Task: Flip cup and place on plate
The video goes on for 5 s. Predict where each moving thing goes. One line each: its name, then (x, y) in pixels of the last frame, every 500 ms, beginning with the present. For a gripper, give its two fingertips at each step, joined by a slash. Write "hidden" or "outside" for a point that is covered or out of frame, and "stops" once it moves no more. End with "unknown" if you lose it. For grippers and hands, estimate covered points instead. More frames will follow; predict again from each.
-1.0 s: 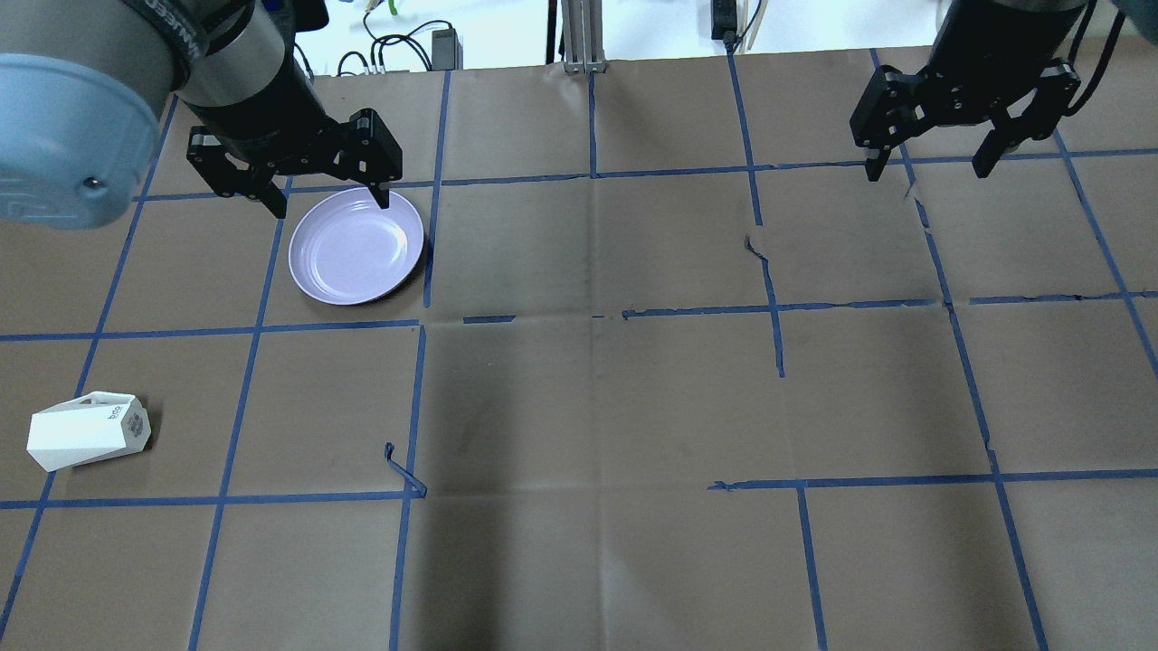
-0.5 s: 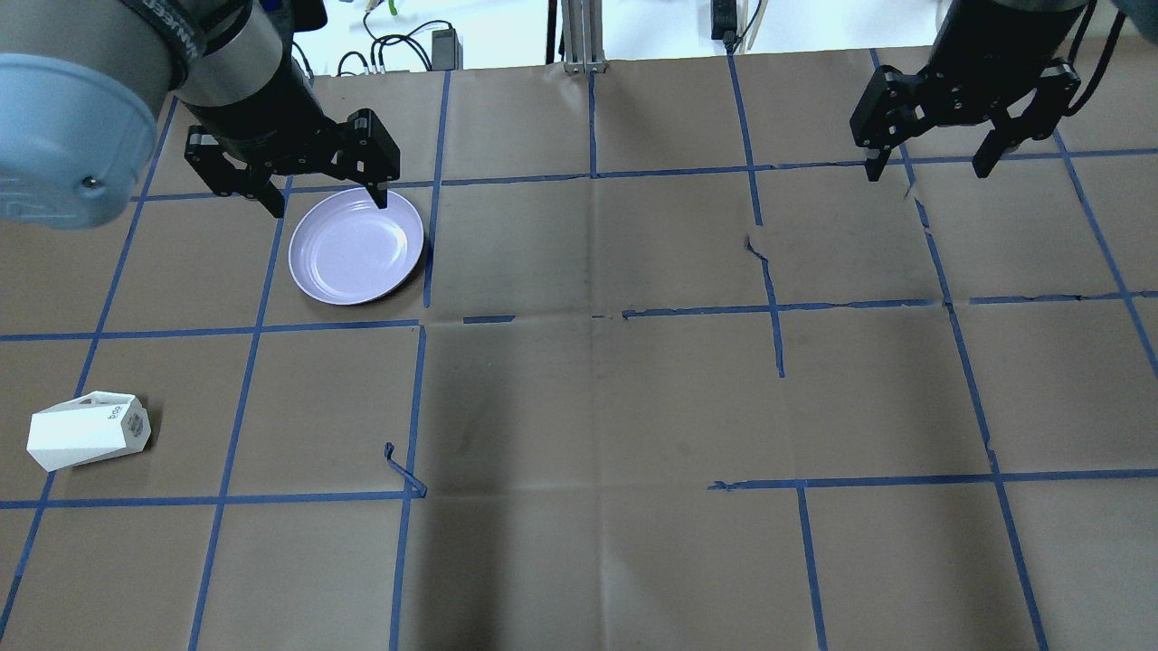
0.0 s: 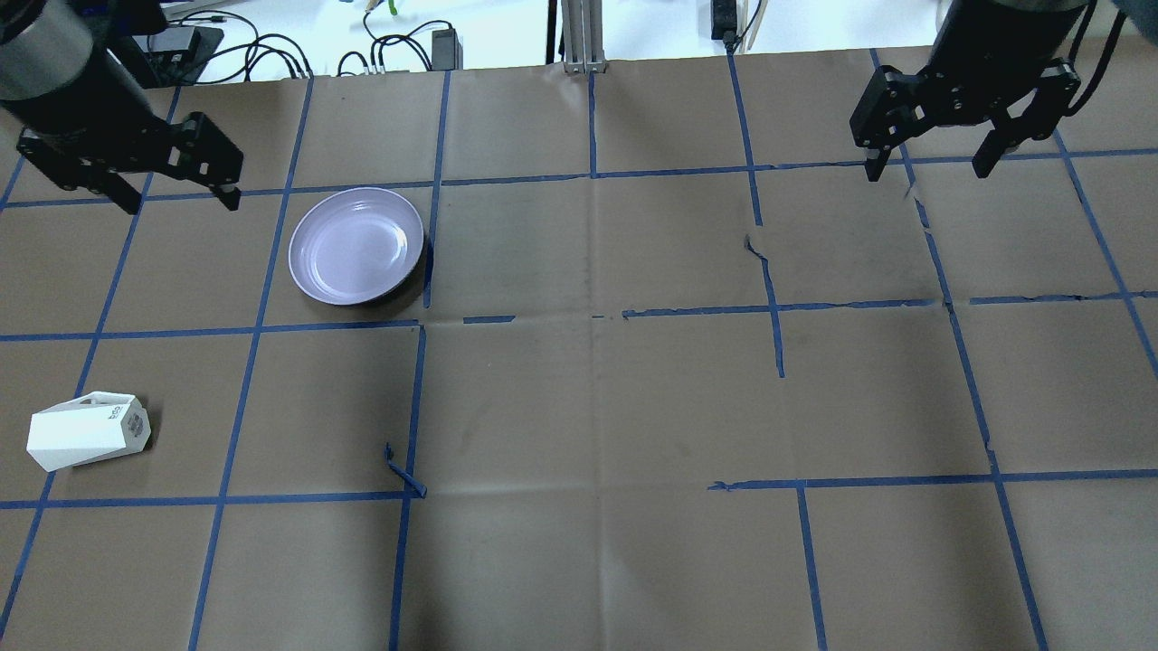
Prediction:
white faceted cup: (89, 430) (89, 430) (89, 430) (89, 430) (89, 430) (89, 430) (89, 430) (87, 421) (65, 412) (19, 349) (45, 257)
robot's left gripper: (142, 205)/(234, 201) outside outside outside outside (39, 438)/(18, 424) (64, 426)/(32, 409) (57, 410)/(49, 405) (19, 391)/(17, 390) outside outside

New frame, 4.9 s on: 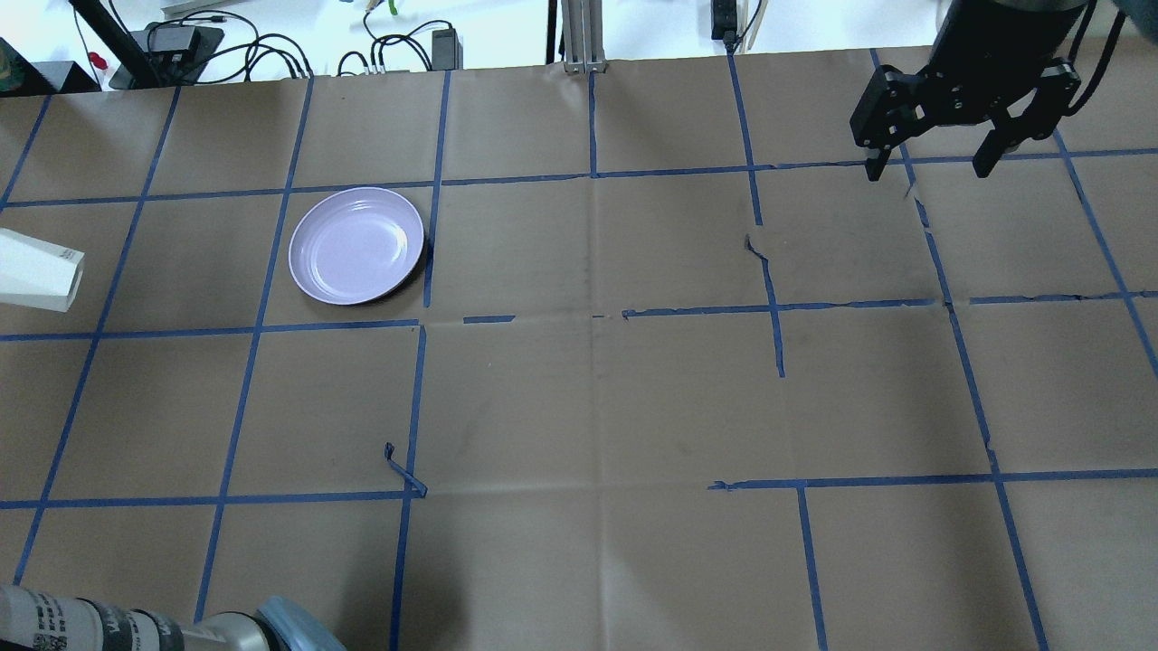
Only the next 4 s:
white faceted cup: (31, 269) (127, 186) (221, 153) (287, 170) (344, 221) stops
robot's left gripper: outside (133, 146)/(135, 145) (292, 122)/(294, 122) (340, 159)/(342, 160) (364, 202)/(366, 203) (345, 201)/(379, 206) (291, 176)/(363, 183) (309, 196)/(394, 192) (307, 225)/(401, 221)

